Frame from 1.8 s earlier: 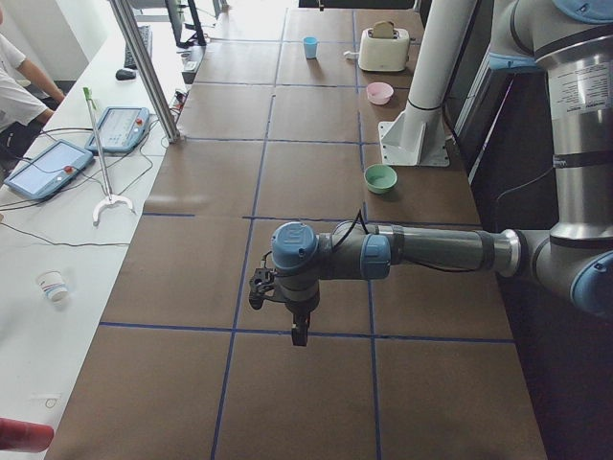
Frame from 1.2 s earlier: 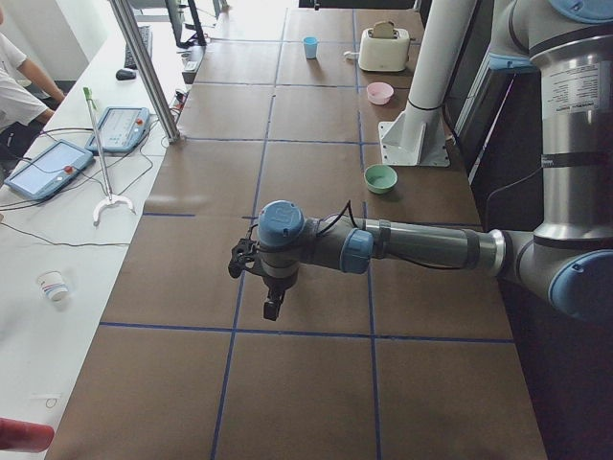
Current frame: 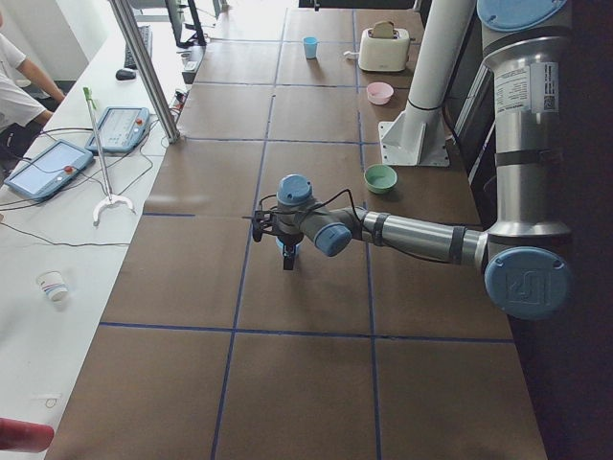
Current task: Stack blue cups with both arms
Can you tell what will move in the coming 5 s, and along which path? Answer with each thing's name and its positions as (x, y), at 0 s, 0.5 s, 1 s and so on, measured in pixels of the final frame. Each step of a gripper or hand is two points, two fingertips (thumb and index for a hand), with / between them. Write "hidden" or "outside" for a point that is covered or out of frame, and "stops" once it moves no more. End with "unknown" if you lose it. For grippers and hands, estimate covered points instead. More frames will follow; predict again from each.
light blue cup: (288, 245) (288, 245) (288, 245) (288, 245) (290, 203) (292, 160) (294, 125) (299, 128) (303, 131) stops
robot's left gripper: (289, 268)/(290, 242) (286, 264)/(286, 240) (294, 264)/(294, 242) (295, 257)/(295, 251) (285, 228)/(285, 227) (282, 160)/(282, 159) (299, 133)/(299, 132) (309, 139)/(308, 137) (302, 136)/(301, 123) (262, 174)/(270, 155) (243, 290)/(257, 261)

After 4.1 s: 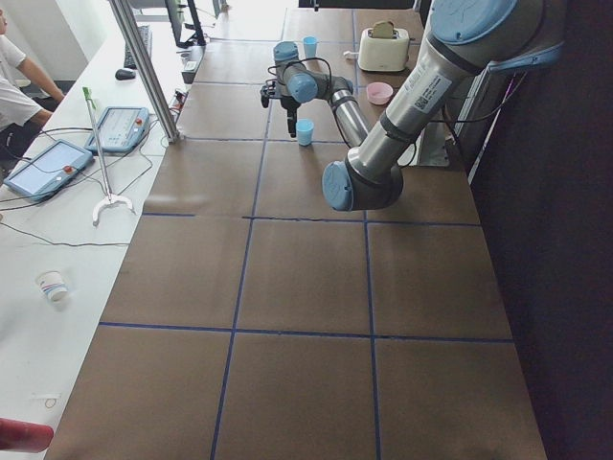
light blue cup: (310, 48) (310, 48) (310, 48) (310, 48) (310, 48) (310, 48) (309, 48) (299, 48) (297, 69) (298, 96) (299, 111)
robot's left gripper: (294, 138)/(295, 121) (247, 202)/(259, 182) (261, 322)/(272, 289) (294, 358)/(300, 321) (293, 357)/(299, 320) (292, 356)/(299, 319) (292, 356)/(299, 319) (291, 355)/(297, 318) (277, 341)/(284, 305) (272, 334)/(278, 299) (271, 334)/(278, 298)
robot's right gripper: (316, 10)/(313, 3) (311, 10)/(309, 4) (306, 15)/(305, 7) (311, 21)/(311, 13) (307, 30)/(307, 22) (308, 39)/(309, 31) (310, 44)/(310, 42) (301, 44)/(301, 43) (289, 60)/(289, 59) (295, 94)/(296, 94) (304, 107)/(305, 107)

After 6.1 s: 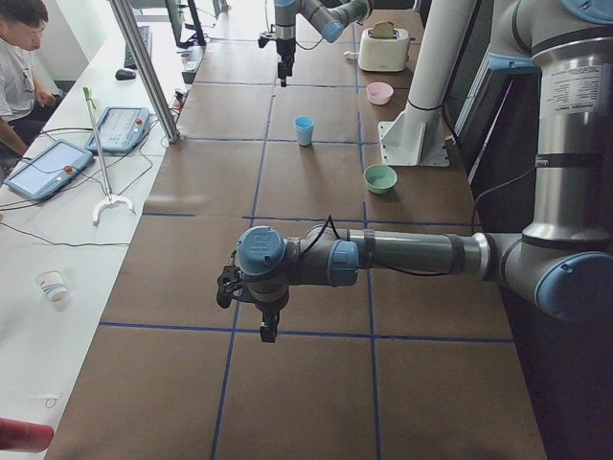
human hand on the right: (43, 105)/(50, 105) (42, 102)/(51, 100) (48, 99)/(56, 98) (55, 96)/(61, 97) (58, 95)/(64, 96) outside outside outside outside outside outside
robot's left gripper: (274, 334)/(279, 299) (277, 333)/(283, 299) (279, 333)/(284, 298) (282, 337)/(287, 302) (289, 339)/(293, 304) stops
robot's right gripper: (284, 88)/(290, 78) (273, 33)/(273, 24) (301, 7)/(297, 0) (313, 6)/outside stops

